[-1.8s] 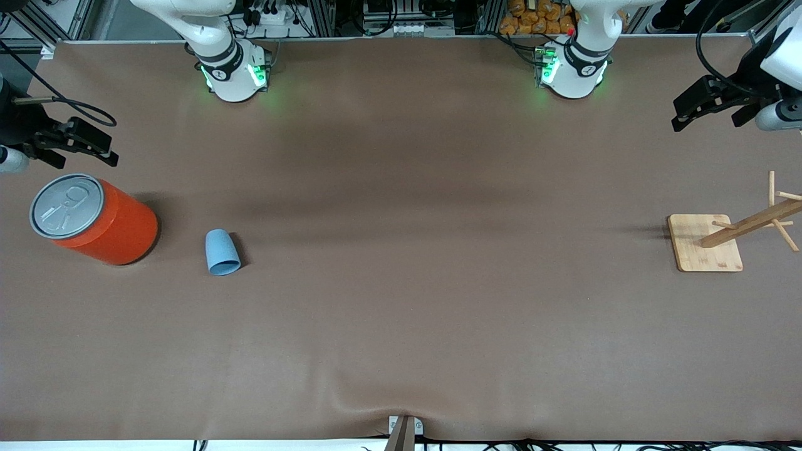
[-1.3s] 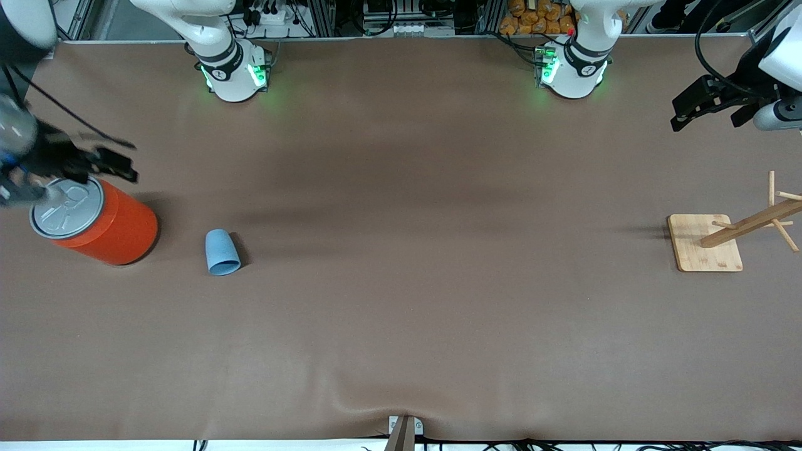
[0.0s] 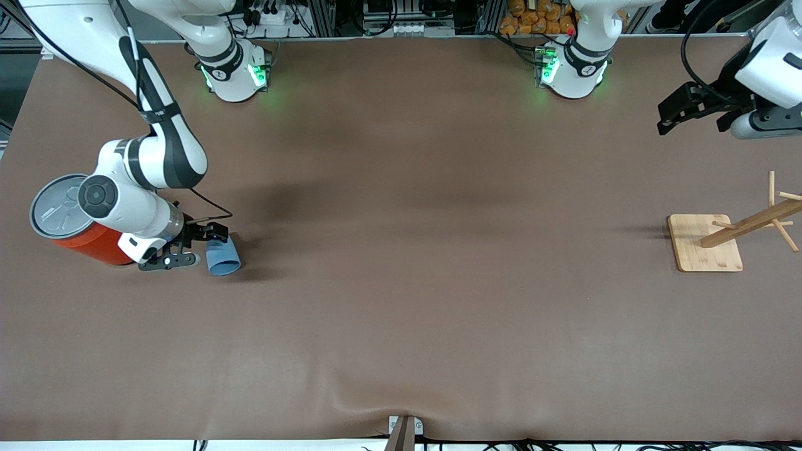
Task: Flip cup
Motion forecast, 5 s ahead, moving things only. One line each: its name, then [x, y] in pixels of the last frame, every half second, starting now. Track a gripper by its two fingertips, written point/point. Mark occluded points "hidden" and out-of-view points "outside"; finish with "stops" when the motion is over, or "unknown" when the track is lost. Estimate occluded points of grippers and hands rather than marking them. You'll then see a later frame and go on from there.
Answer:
blue cup: [222, 253] [222, 253] [225, 257] [255, 270] [314, 257] [373, 244] [415, 234] [422, 230] [428, 226] stops
robot's left gripper: [662, 131]/[716, 127] [656, 131]/[710, 128] [658, 131]/[712, 128] [659, 131]/[713, 128] [663, 132]/[717, 128] [667, 139]/[718, 134] [656, 144]/[704, 140] [627, 168]/[656, 162] [587, 200]/[605, 190] [557, 210]/[567, 204] [526, 209]/[533, 208]
robot's right gripper: [189, 244]/[222, 239] [199, 253]/[231, 247] [208, 256]/[234, 249] [234, 271]/[262, 259] [296, 286]/[322, 267] [368, 265]/[382, 238] [419, 240]/[423, 215] [428, 235]/[430, 210] [427, 237]/[428, 210] [422, 239]/[425, 209] [407, 220]/[412, 187]

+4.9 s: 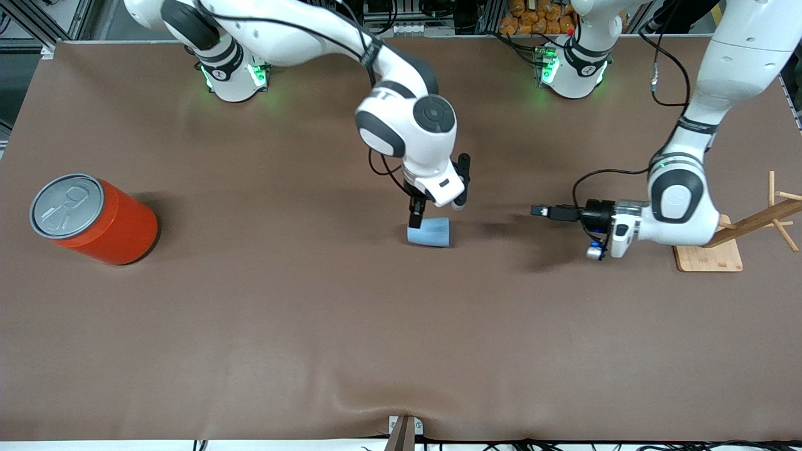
blue cup: [429, 232] [429, 232] [429, 232] [429, 232] [430, 233] [431, 233] [442, 236] [502, 247] [586, 253] [601, 253] [599, 250]
robot's left gripper: [532, 210]/[540, 208] [519, 207]/[524, 208] [482, 208]/[486, 210] [466, 218]/[470, 219] [452, 225]/[457, 226] [434, 226]/[438, 226] [438, 235]/[438, 235] [503, 246]/[504, 246] [589, 254]/[590, 254] [594, 256]/[596, 256] [589, 252]/[597, 250]
robot's right gripper: [414, 224]/[419, 192] [350, 236]/[368, 200] [234, 256]/[274, 231] [112, 255]/[162, 247] [76, 212]/[122, 227] [72, 181]/[114, 196] [29, 168]/[77, 177] [11, 162]/[56, 171] [19, 163]/[65, 171] [33, 162]/[80, 168] [31, 160]/[83, 167]

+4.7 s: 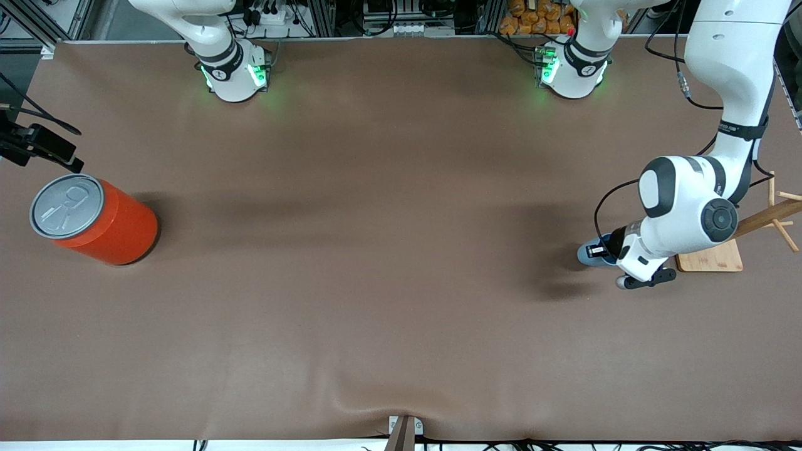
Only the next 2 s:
robot's left gripper: [589, 254]/[591, 253] [583, 251]/[602, 247] [595, 240]/[632, 234] [646, 191]/[694, 184] [658, 165]/[709, 160]

